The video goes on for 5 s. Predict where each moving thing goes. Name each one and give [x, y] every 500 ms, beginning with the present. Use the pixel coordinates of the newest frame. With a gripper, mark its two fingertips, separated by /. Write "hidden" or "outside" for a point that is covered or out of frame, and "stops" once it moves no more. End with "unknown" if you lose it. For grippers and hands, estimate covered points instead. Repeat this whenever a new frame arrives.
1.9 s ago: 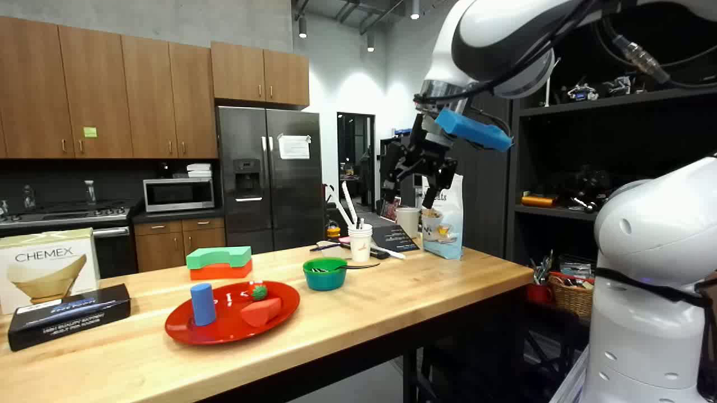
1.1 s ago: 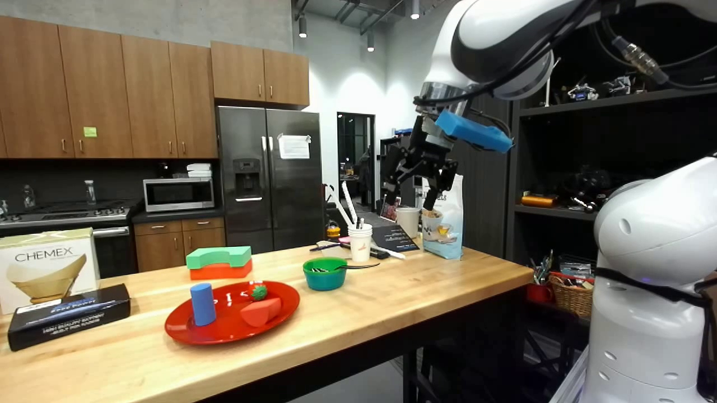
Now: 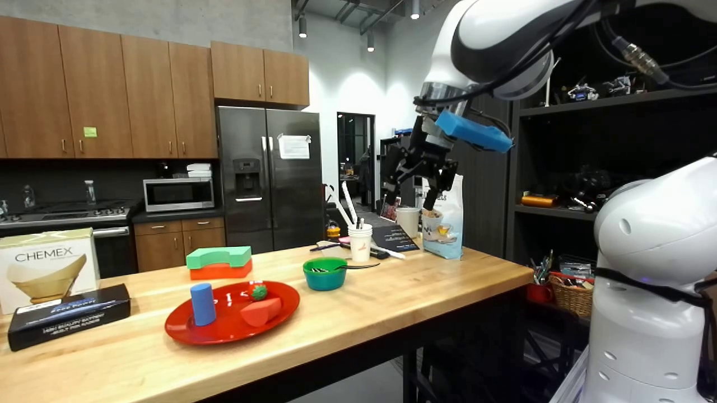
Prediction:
gripper: [424, 212]/[389, 207] [424, 212]/[389, 207] [422, 207]/[389, 204] [416, 204]/[391, 209] [356, 244]/[330, 256] [349, 256]/[324, 270] [366, 253]/[344, 271] [378, 248]/[358, 268] [383, 247]/[359, 263] [382, 250]/[357, 267] [377, 248]/[353, 268]

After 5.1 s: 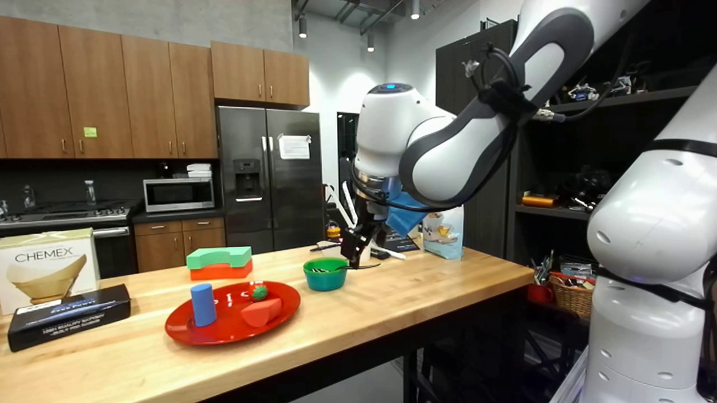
green bowl: [325, 274] [325, 274] [325, 274] [325, 274] [325, 274] [325, 274] [325, 274] [325, 274] [325, 274] [317, 276] [310, 276]
gripper: [378, 247]/[353, 267] [380, 246]/[355, 269] [392, 233]/[370, 253] [386, 238]/[364, 257] [382, 249]/[364, 269] [363, 244]/[350, 264] [364, 260]/[356, 280] [367, 260]/[360, 281] [364, 266]/[360, 276] [362, 270]/[362, 271] [363, 263]/[363, 264]

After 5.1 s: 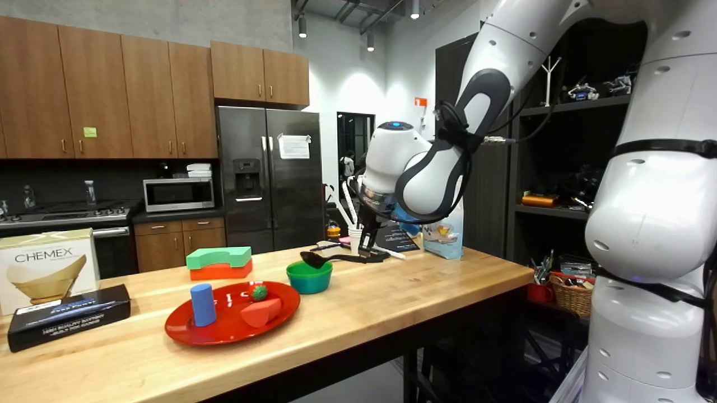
black ladle: [336, 260] [324, 246] [310, 241] [299, 243] [289, 244] [282, 252] [279, 268] [276, 283] [280, 290] [294, 284] [294, 278]
red plate: [233, 312] [233, 312] [233, 312] [233, 312] [233, 312] [233, 312] [233, 312] [233, 312] [236, 305] [232, 300] [241, 298]
blue cylinder block: [203, 305] [203, 305] [203, 305] [203, 305] [203, 305] [203, 305] [203, 305] [203, 305] [209, 292] [215, 285] [223, 283]
red half-round block: [261, 312] [261, 312] [261, 312] [261, 312] [261, 312] [261, 312] [261, 312] [261, 312] [264, 309] [239, 307] [246, 304]
gripper: [362, 262]/[362, 263] [353, 253]/[353, 254] [325, 252]/[324, 253] [313, 258]/[312, 259] [304, 262]/[303, 263] [301, 258]/[300, 259] [301, 275]/[301, 275] [297, 293]/[296, 293] [302, 300]/[302, 300] [322, 291]/[322, 292] [327, 275]/[327, 276]

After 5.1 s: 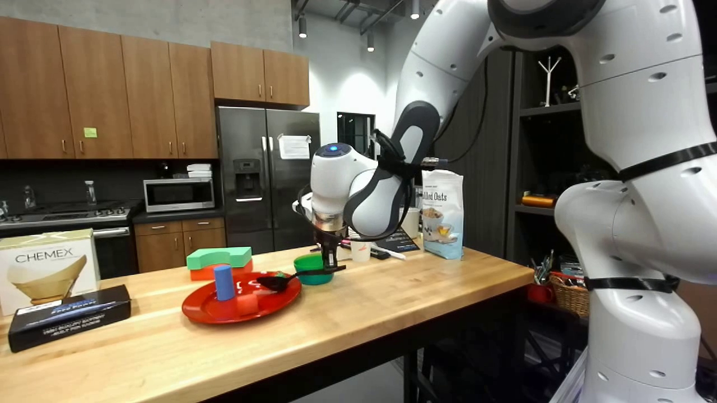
black ladle: [294, 278] [285, 258] [272, 237] [285, 242] [296, 247] [280, 249] [248, 254] [260, 258] [263, 273] [259, 279] [262, 282]
gripper: [327, 272]/[327, 273] [316, 242]/[316, 243] [300, 217]/[301, 217] [317, 226]/[317, 227] [326, 245]/[326, 246] [308, 256]/[307, 257] [268, 271]/[267, 271] [276, 272]/[275, 272] [280, 287]/[279, 287] [278, 295]/[277, 294] [281, 297]/[280, 297]

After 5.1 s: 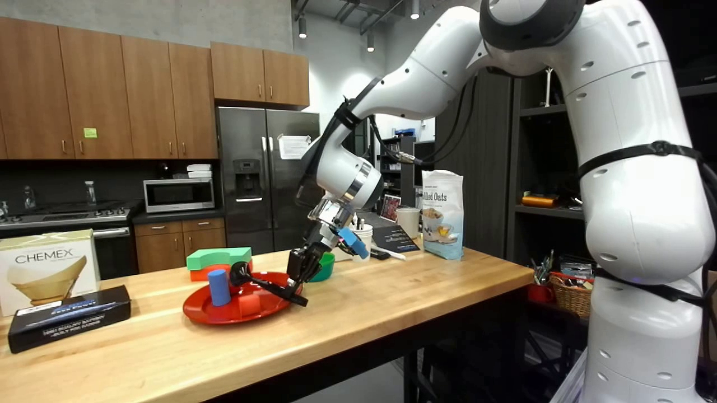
black ladle: [263, 283] [268, 279] [273, 274] [268, 266] [258, 257] [248, 248] [265, 262] [286, 270] [298, 259] [299, 239] [301, 241]
blue cylinder block: [220, 287] [215, 295] [210, 302] stops
red half-round block: [250, 303] [255, 306] [260, 308] stops
gripper: [287, 298]/[286, 297] [315, 297]/[315, 298] [316, 280]/[316, 281] [297, 270]/[297, 270] [289, 267]/[288, 267] [270, 266]/[269, 266] [283, 276]/[282, 276] [319, 295]/[318, 296] [334, 260]/[334, 260] [336, 244]/[337, 245] [340, 245]/[341, 245]

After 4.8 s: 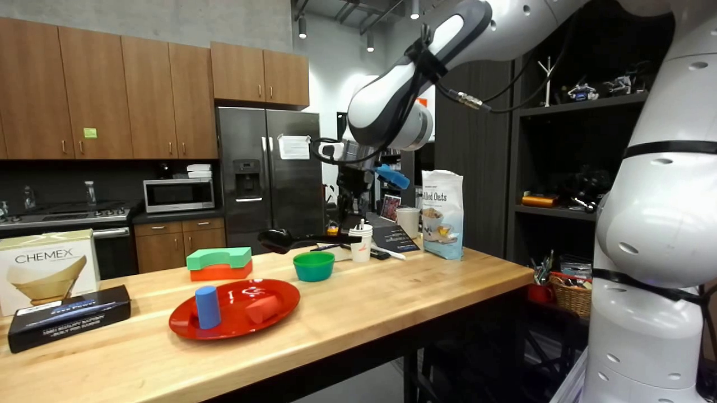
black ladle: [301, 240] [302, 244] [318, 262] [361, 260] [356, 264] [337, 276] [315, 290] [303, 289] [299, 278] [283, 274] [280, 277]
gripper: [340, 243]/[340, 243] [340, 246]/[341, 246] [357, 254]/[358, 255] [388, 248]/[389, 248] [388, 249]/[390, 249] [362, 262]/[363, 262] [345, 272]/[346, 272] [334, 272]/[335, 272] [326, 256]/[327, 256] [315, 266]/[316, 266] [310, 271]/[311, 271]

